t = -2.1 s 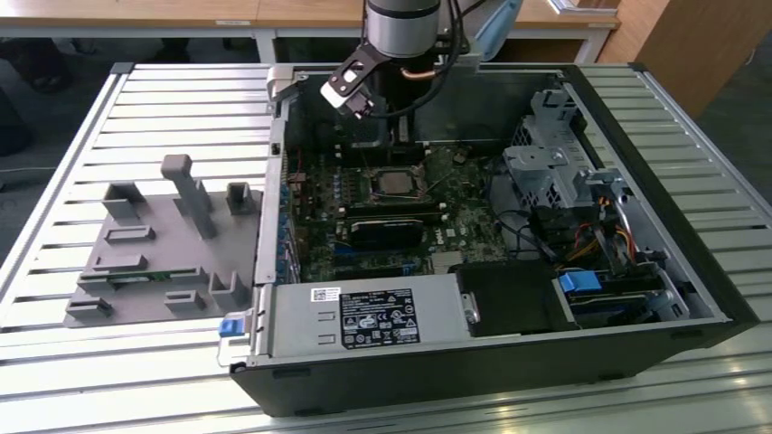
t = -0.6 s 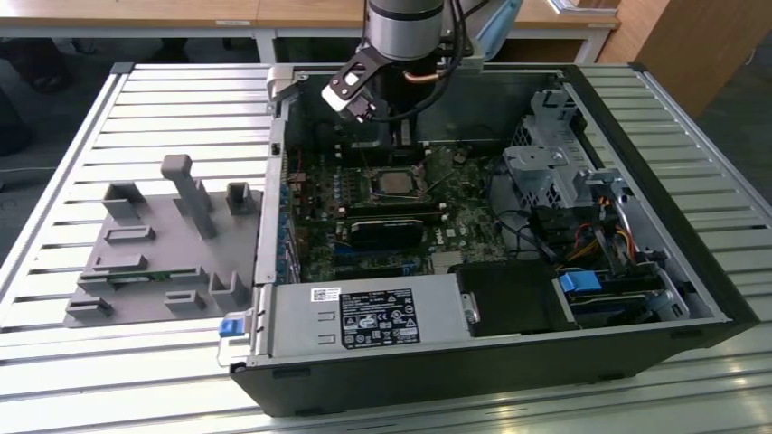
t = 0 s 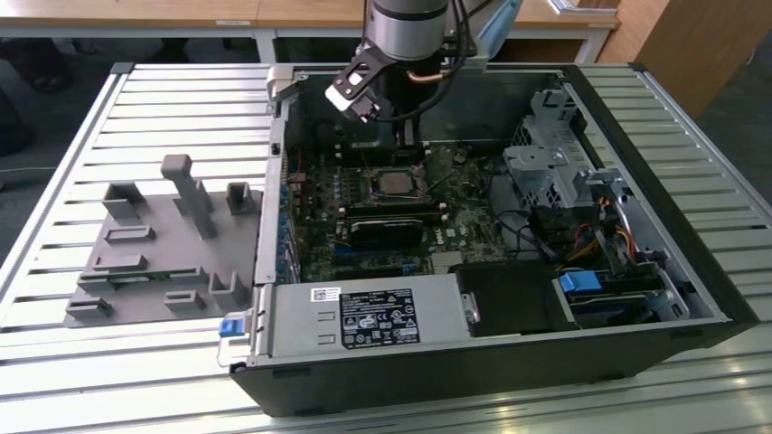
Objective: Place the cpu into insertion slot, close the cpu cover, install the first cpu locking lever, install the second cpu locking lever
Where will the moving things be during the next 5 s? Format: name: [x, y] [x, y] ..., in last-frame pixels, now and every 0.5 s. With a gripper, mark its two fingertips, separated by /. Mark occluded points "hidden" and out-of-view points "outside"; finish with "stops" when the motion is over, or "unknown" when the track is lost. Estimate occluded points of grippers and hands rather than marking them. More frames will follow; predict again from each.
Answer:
gripper: [403, 166]/[403, 166] [403, 164]/[403, 163] [403, 162]/[403, 161] [404, 161]/[404, 161] [408, 161]/[408, 161] [411, 161]/[411, 160] [412, 159]/[412, 159] [416, 158]/[416, 158] [422, 157]/[422, 157] [429, 157]/[429, 157] [432, 155]/[432, 155]

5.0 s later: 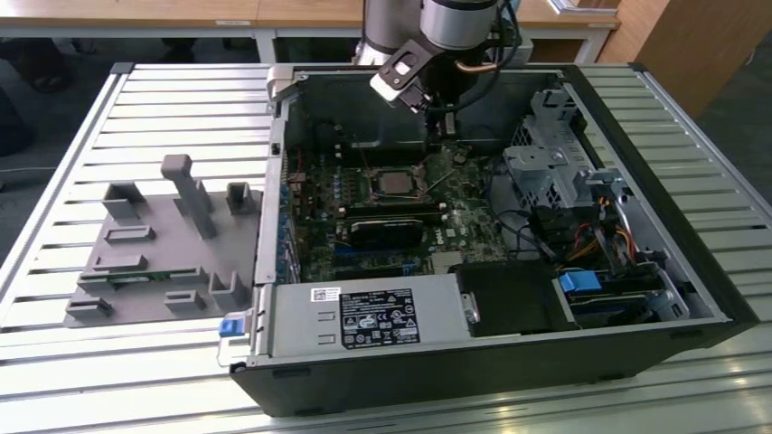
gripper: [432, 155]/[432, 155] [439, 154]/[439, 154] [446, 154]/[445, 154] [448, 154]/[448, 154] [452, 155]/[452, 154] [456, 155]/[456, 155] [459, 155]/[459, 155] stops

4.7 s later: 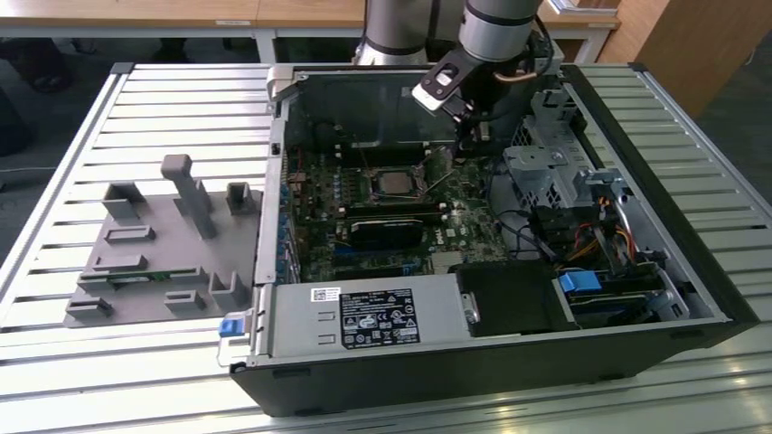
gripper: [461, 159]/[461, 159] [460, 160]/[460, 159] [459, 160]/[459, 160] [457, 160]/[457, 160] [456, 160]/[455, 160] [454, 160]/[454, 160] [453, 160]/[452, 160] [451, 160]/[451, 160] [448, 160]/[448, 160] stops

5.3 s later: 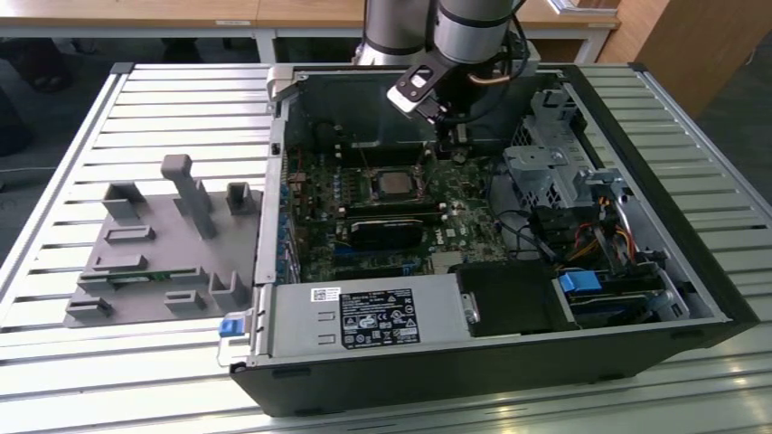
metal cpu locking lever: [427, 178] [426, 178] [424, 178] [420, 178] [416, 179] [413, 180] [410, 181] [407, 183] [403, 184] stops
gripper: [442, 160]/[442, 160] [439, 161]/[439, 160] [434, 161]/[434, 161] [427, 162]/[427, 162] [421, 163]/[421, 163] [415, 166]/[415, 166] [409, 170]/[409, 170] [400, 173]/[400, 173] [393, 175]/[393, 175] [389, 178]/[389, 177] [387, 180]/[387, 180]

